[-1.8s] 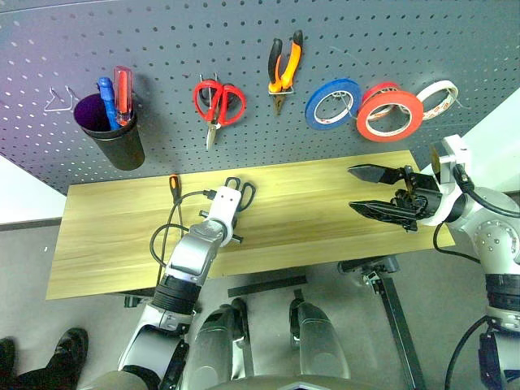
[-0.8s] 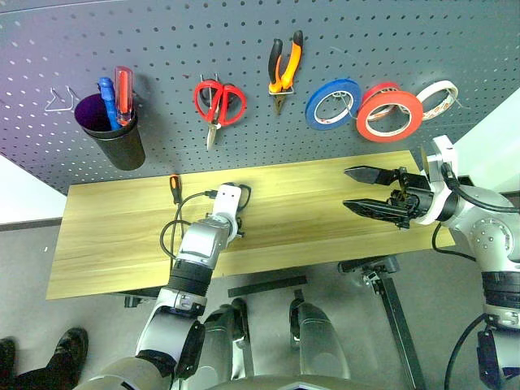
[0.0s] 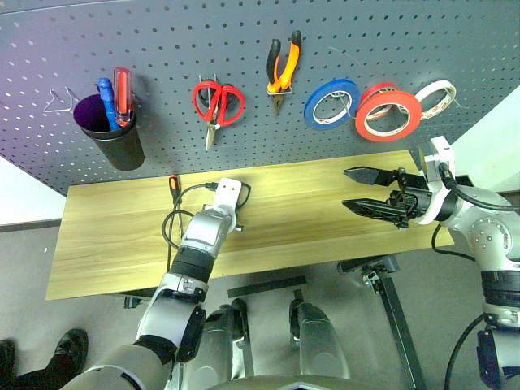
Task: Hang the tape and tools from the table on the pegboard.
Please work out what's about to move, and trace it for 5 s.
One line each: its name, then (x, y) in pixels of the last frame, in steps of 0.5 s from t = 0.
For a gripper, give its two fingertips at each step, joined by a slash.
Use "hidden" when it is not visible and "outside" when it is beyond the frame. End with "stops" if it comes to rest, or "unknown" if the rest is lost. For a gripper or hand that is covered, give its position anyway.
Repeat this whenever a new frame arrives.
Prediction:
blue-handled scissors: (232, 203) (230, 200) (232, 200) (234, 200) (239, 194) (247, 183) (239, 158) (223, 129) (218, 123) (219, 130) (223, 124)
left gripper: (225, 214)/(233, 217) (223, 212)/(231, 214) (224, 212)/(232, 214) (225, 211)/(233, 214) (227, 205)/(235, 209) (233, 193)/(240, 198) (222, 169)/(229, 174) (207, 143)/(216, 148) (203, 140)/(212, 145) (206, 148)/(216, 152) (214, 139)/(224, 142)
right gripper: (343, 171)/(341, 202) (344, 180)/(346, 212) (343, 183)/(345, 217) (342, 186)/(345, 222) (345, 184)/(347, 219) (351, 180)/(352, 212) (354, 179)/(355, 210) (369, 171)/(372, 204) (376, 167)/(383, 203) (376, 167)/(384, 204) (371, 167)/(380, 206)

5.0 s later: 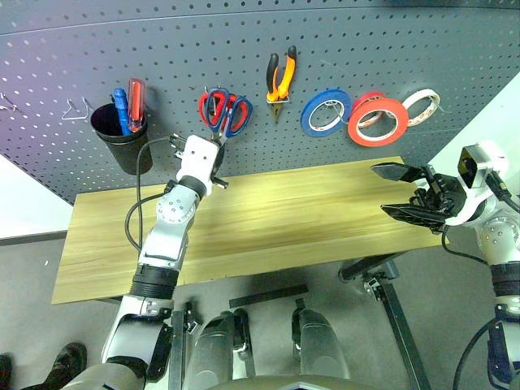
blue-handled scissors: (223, 124) (223, 125) (225, 126) (225, 127) (224, 125) (222, 113) (216, 110) (208, 112) (210, 112) (218, 110) (220, 110)
orange and black screwdriver: (182, 209) (182, 209) (182, 209) (182, 209) (181, 207) (178, 201) (176, 199) (178, 206) (182, 236) (183, 231) (179, 212)
left gripper: (214, 139)/(224, 142) (184, 166)/(230, 172) (159, 203)/(209, 206) (143, 205)/(188, 204) (149, 197)/(187, 195) (156, 194)/(190, 193) (162, 188)/(190, 186) (172, 191)/(183, 191) (177, 215)/(189, 216) (180, 214)/(193, 216) (177, 195)/(190, 199)
right gripper: (371, 167)/(380, 206) (369, 167)/(380, 208) (353, 176)/(363, 216) (338, 183)/(346, 221) (338, 190)/(347, 228) (345, 203)/(355, 241) (352, 206)/(360, 244) (353, 204)/(363, 243) (353, 198)/(363, 236) (350, 187)/(359, 224) (353, 178)/(362, 215)

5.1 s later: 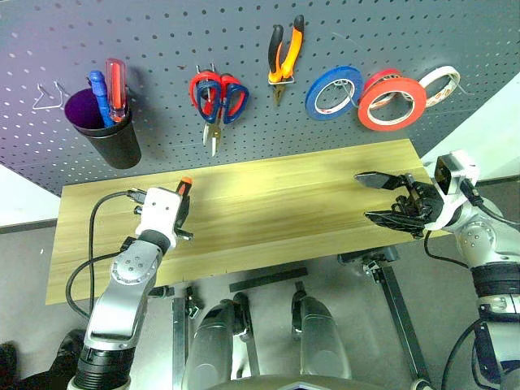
blue-handled scissors: (220, 110) (222, 122) (223, 132) stops
orange and black screwdriver: (178, 208) (169, 179) (155, 102) (146, 55) (120, 45) (111, 65) (127, 63) (123, 85) (115, 107) (115, 123) (128, 124)
left gripper: (176, 191)/(189, 195) (170, 160)/(186, 167) (150, 76)/(173, 85) (141, 24)/(167, 37) (113, 14)/(138, 26) (103, 38)/(128, 48) (119, 37)/(143, 46) (113, 64)/(136, 70) (103, 91)/(126, 96) (92, 106)/(124, 112) (81, 91)/(139, 103)
right gripper: (353, 176)/(363, 214) (359, 166)/(370, 202) (357, 161)/(366, 196) (355, 161)/(363, 196) (354, 166)/(369, 202) (355, 167)/(370, 204) (353, 169)/(367, 206) (353, 169)/(366, 205) stops

